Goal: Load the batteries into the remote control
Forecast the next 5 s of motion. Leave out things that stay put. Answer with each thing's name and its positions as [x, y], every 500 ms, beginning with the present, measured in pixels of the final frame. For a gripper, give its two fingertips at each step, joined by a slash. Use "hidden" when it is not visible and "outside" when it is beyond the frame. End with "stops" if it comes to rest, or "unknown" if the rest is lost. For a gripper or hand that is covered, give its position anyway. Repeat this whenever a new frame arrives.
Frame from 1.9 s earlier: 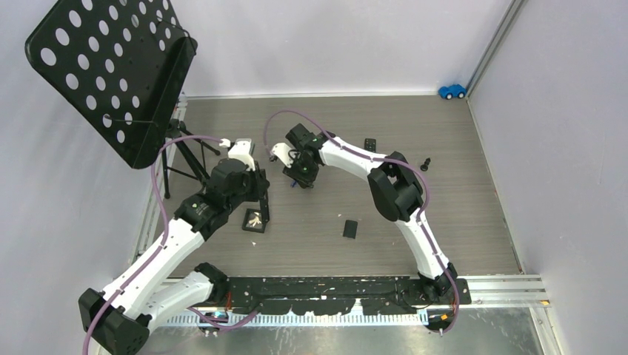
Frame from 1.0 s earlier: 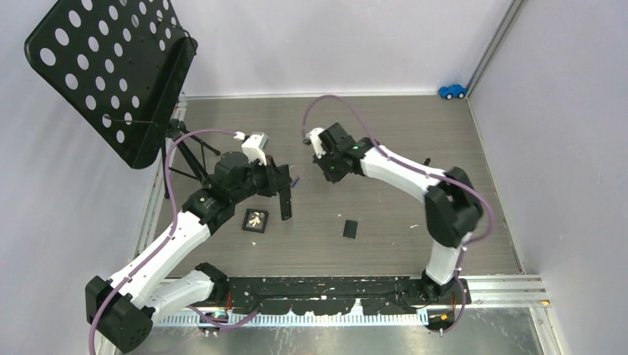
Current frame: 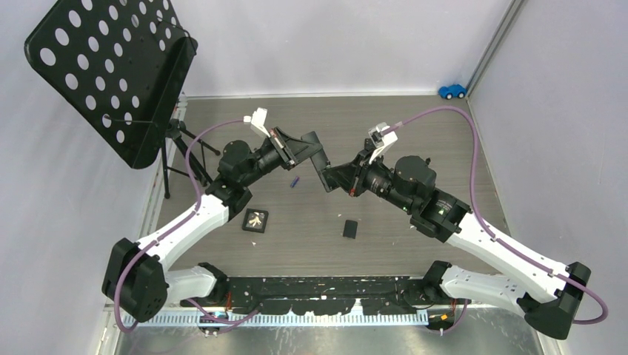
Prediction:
robot's right gripper: [329, 170]/[329, 169] [333, 175]/[333, 174] [330, 176]/[331, 175] [327, 181]/[329, 180] [326, 180]/[332, 176] [324, 179]/[338, 171] [333, 174]/[350, 166] [340, 172]/[350, 176] [332, 161]/[338, 169] [325, 154]/[331, 161] [321, 155]/[325, 160]

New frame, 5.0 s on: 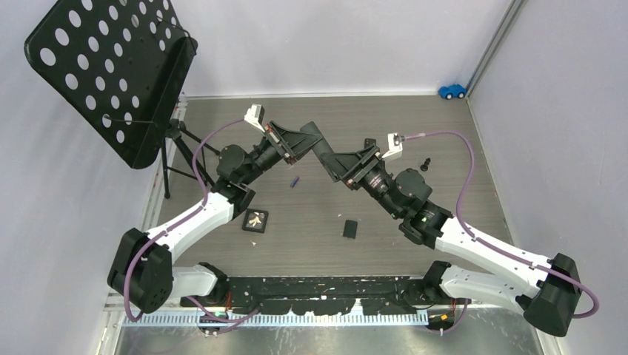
black remote control with battery compartment: [322, 151] [322, 151] [322, 150] [322, 151] [321, 153] [313, 166] [272, 196] [259, 201] [255, 201] [263, 201] [303, 198]
green and black battery: hidden hidden hidden [331, 171] [329, 173] [320, 184] [278, 212] hidden hidden hidden [304, 214]
robot's left gripper: [322, 136]/[322, 135] [322, 136]/[322, 135] [321, 134]/[321, 133] [321, 135]/[321, 134] [321, 136]/[321, 135] [313, 153]/[313, 153] [267, 184]/[270, 183] [257, 187]/[259, 187] [252, 186]/[254, 186] [265, 187]/[267, 187] [307, 183]/[308, 184]
robot's right gripper: [322, 155]/[326, 159] [321, 157]/[323, 159] [320, 156]/[322, 159] [330, 159]/[332, 163] [329, 164]/[330, 165] [336, 166]/[345, 172] [303, 164]/[317, 169] [289, 175]/[300, 178] [293, 182]/[299, 183] [303, 182]/[303, 182] [332, 171]/[332, 171]

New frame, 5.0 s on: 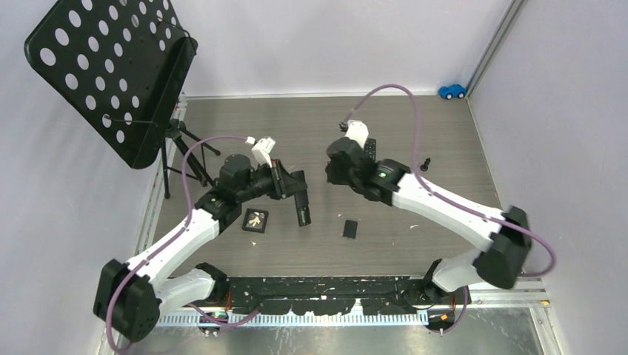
black remote control with battery compartment: [301, 198] [319, 192] [320, 189] [321, 186] [321, 182] [321, 179] [321, 175] [321, 171] stops
green and black battery: [302, 215] [320, 209] [322, 205] [323, 202] [323, 198] [324, 194] [325, 190] [327, 187] [328, 187] [327, 185] [326, 182]
robot's left gripper: [304, 184]/[306, 184] [321, 178]/[322, 177] [323, 175]/[324, 174] [322, 172]/[323, 171] [322, 169]/[323, 168] [321, 163]/[321, 161] [320, 155]/[320, 153] stops
robot's right gripper: [330, 170]/[330, 170] [329, 192]/[330, 192] [332, 204]/[332, 204] [331, 204]/[332, 204] [326, 200]/[338, 198] [336, 184]/[355, 189] [334, 179]/[345, 190] [331, 178]/[343, 190] [331, 180]/[342, 189] [330, 178]/[337, 184] [328, 172]/[336, 182]

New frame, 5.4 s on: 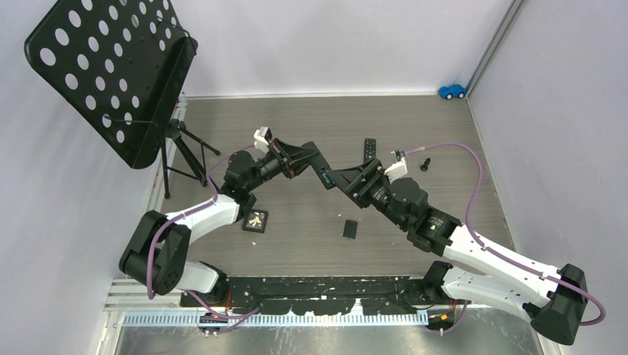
black remote control with battery compartment: [320, 166] [320, 166] [321, 168] [321, 171] [320, 172] [312, 183] [304, 188] [300, 188] [296, 186] [288, 185] [284, 187]
green and black battery: [326, 179] [327, 180] [327, 183] [326, 187] [326, 188] [316, 200] [309, 205] [306, 204] [302, 202] [295, 201] [290, 203]
blue and purple battery: [330, 179] hidden hidden [331, 188] [330, 189] [319, 200] [313, 204] [310, 203] [306, 201] [299, 200] [294, 201]
black battery cover: [350, 228] [350, 228] [350, 228] [350, 228] [350, 228] [350, 228] [350, 228] [344, 227] [332, 219] [322, 203] [322, 202]
robot's left gripper: [319, 152]/[318, 150] [319, 153]/[319, 151] [321, 154]/[321, 153] [321, 157]/[321, 156] [321, 157]/[321, 156] [313, 171]/[314, 170] [302, 177]/[303, 176] [298, 172]/[300, 171] [296, 172]/[297, 171] [286, 170]/[287, 170] [279, 175]/[281, 174]
robot's right gripper: [329, 173]/[338, 183] [328, 174]/[332, 180] [325, 175]/[328, 180] [327, 177]/[331, 182] [329, 181]/[331, 184] [343, 186]/[358, 193] [345, 218]/[367, 221] [339, 224]/[360, 232] [317, 214]/[335, 224] [309, 188]/[323, 198] [318, 177]/[322, 177]

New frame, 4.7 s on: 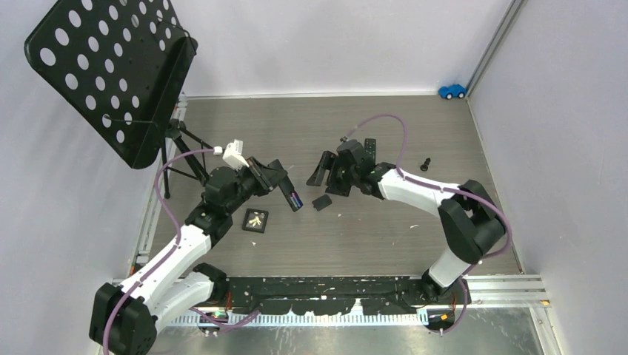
black remote control with battery compartment: [286, 185] [283, 188] [283, 188] [283, 189] [274, 189] [270, 189] [270, 188] [273, 189] [276, 190] [278, 191] [288, 193]
green and black battery: [292, 201] [289, 204] [290, 204] [290, 205] [282, 205] [278, 203] [278, 203] [280, 204] [283, 206] [285, 208] [294, 210]
blue and purple battery: [296, 200] [293, 202] [293, 202] [294, 204] [285, 203] [281, 202] [281, 202] [283, 203] [286, 205] [289, 207] [297, 209]
black battery cover: [322, 202] [322, 202] [322, 206] [318, 216] [318, 219] [319, 219] [321, 219] [322, 219] [322, 219] [322, 219] [340, 226]
robot's left gripper: [282, 171]/[284, 171] [279, 174]/[281, 173] [280, 174]/[282, 173] [281, 175]/[283, 174] [267, 175]/[269, 174] [265, 176]/[266, 175] [265, 174]/[267, 173] [266, 175]/[268, 174] [271, 174]/[273, 173] [276, 177]/[278, 176] [283, 179]/[285, 179]
robot's right gripper: [309, 184]/[326, 190] [322, 186]/[326, 185] [327, 197]/[329, 197] [323, 216]/[329, 213] [310, 226]/[324, 216] [312, 221]/[327, 212] [321, 220]/[327, 217] [317, 225]/[334, 218] [316, 218]/[332, 211] [316, 223]/[331, 215] [326, 223]/[335, 218]

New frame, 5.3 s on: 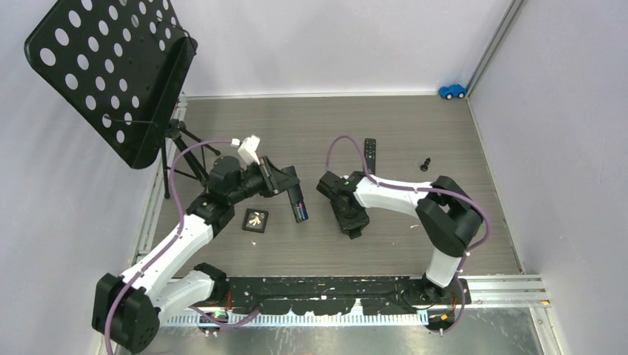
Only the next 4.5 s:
black remote control with battery compartment: [295, 194] [309, 201] [311, 200] [314, 197] [316, 195] [318, 194] [318, 196] stops
green and black battery: [299, 212] [310, 218] [314, 217] [317, 214] [319, 212] hidden hidden hidden hidden hidden
blue and purple battery: [303, 211] [314, 217] [317, 216] [321, 213] [323, 211] hidden hidden hidden hidden hidden
black battery cover: [353, 230] [359, 234] [357, 231] [353, 220] [333, 207] [323, 210] [323, 212] [321, 214] stops
robot's left gripper: [297, 180]/[298, 180] [312, 187]/[314, 186] [316, 187]/[317, 187] [316, 183]/[317, 183] [318, 182]/[319, 182] [319, 180]/[320, 180] [319, 183]/[321, 182] [319, 184]/[320, 182] stops
robot's right gripper: [350, 232]/[360, 228] [353, 238]/[367, 235] [353, 237]/[364, 236] [351, 223]/[362, 222] [331, 212]/[342, 210] [322, 216]/[332, 214] [319, 219]/[329, 216] stops

